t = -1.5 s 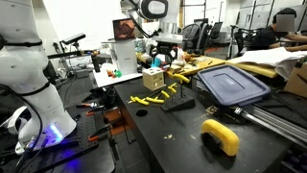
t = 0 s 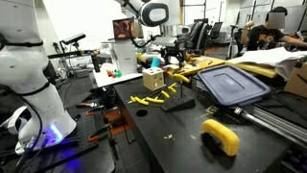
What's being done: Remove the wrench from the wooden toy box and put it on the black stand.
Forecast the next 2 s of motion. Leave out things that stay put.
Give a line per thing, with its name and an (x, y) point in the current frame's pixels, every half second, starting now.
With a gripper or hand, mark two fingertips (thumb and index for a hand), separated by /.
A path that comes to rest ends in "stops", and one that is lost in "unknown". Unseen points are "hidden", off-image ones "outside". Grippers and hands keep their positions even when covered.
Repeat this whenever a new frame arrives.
human hand on the left: (252, 25)/(254, 23) (268, 22)/(270, 20) (273, 22)/(275, 20) (268, 27)/(271, 26) (266, 40)/(269, 40)
human hand on the right: outside (293, 49)/(297, 49) (294, 42)/(298, 43) (286, 41)/(291, 40) (293, 33)/(297, 31)
gripper: (181, 67)/(168, 65) (172, 66)/(162, 63) (157, 51)/(149, 49) (146, 40)/(139, 39) (142, 31)/(135, 32)

